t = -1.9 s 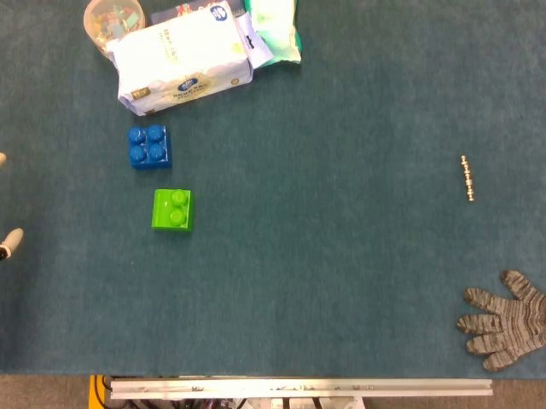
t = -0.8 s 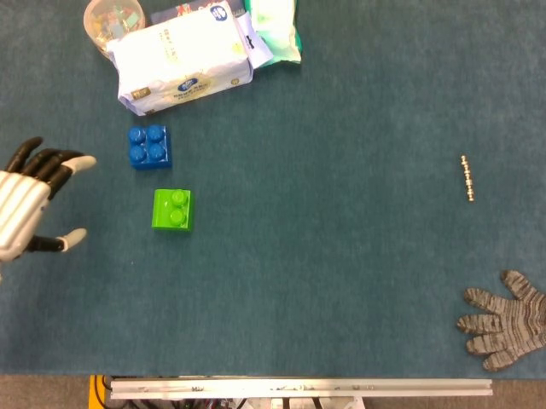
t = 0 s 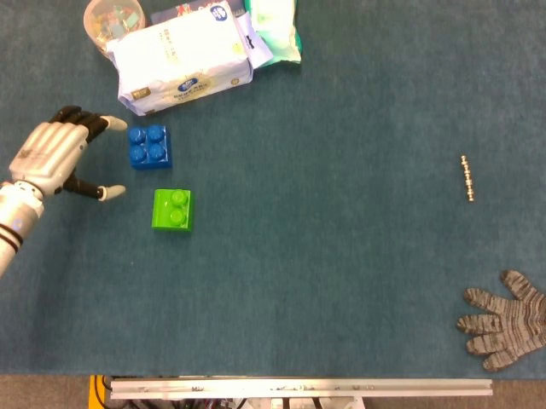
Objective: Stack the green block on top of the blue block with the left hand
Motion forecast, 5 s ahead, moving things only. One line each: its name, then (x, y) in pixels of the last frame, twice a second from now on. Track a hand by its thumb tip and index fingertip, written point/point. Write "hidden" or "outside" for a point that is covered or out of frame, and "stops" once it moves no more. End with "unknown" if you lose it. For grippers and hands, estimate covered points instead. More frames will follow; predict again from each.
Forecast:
blue block: (150, 147) (150, 147) (152, 148) (159, 161) (153, 165) stops
green block: (173, 210) (173, 210) (173, 210) (173, 210) (173, 210) (173, 210) (173, 210) (173, 210) (172, 214) (162, 229) (145, 237)
left robot hand: (125, 188)/(127, 127) (131, 176)/(131, 118) (150, 178)/(150, 124) (164, 190)/(169, 138) (160, 191)/(167, 138) (154, 217)/(172, 158) (189, 260)/(218, 202) (201, 251)/(227, 195) (189, 261)/(217, 207) (171, 276)/(200, 223) (152, 284)/(179, 231)

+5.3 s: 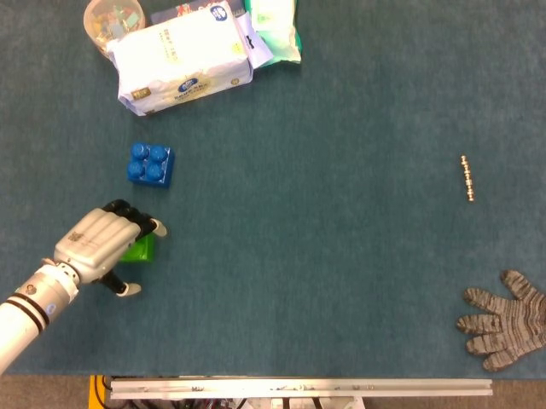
green block: (135, 241) (133, 245) (132, 245) (131, 238) (129, 230) (126, 226) (122, 207) (133, 180) (154, 161) (152, 156) (148, 155)
left robot hand: (140, 288)/(165, 234) (147, 276)/(168, 222) (134, 271)/(151, 216) (131, 262)/(140, 213) (129, 254)/(136, 208) (129, 249)/(135, 204) (127, 230)/(129, 184) (140, 204)/(139, 158) (161, 184)/(160, 139) (159, 179)/(158, 134) (154, 178)/(154, 134)

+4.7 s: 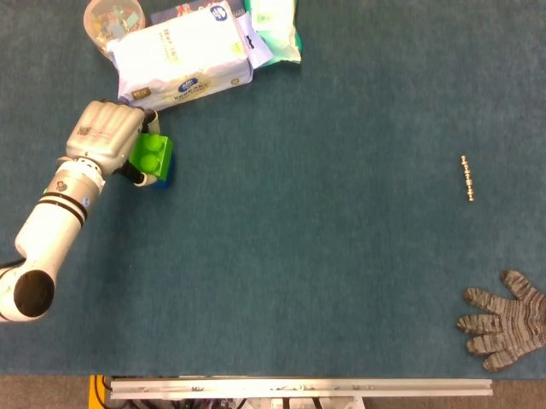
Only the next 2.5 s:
left robot hand: (156, 178)/(156, 134) (153, 177)/(152, 134) (154, 181)/(154, 138) (154, 181)/(154, 139) (152, 181)/(158, 130) (131, 171)/(131, 97)

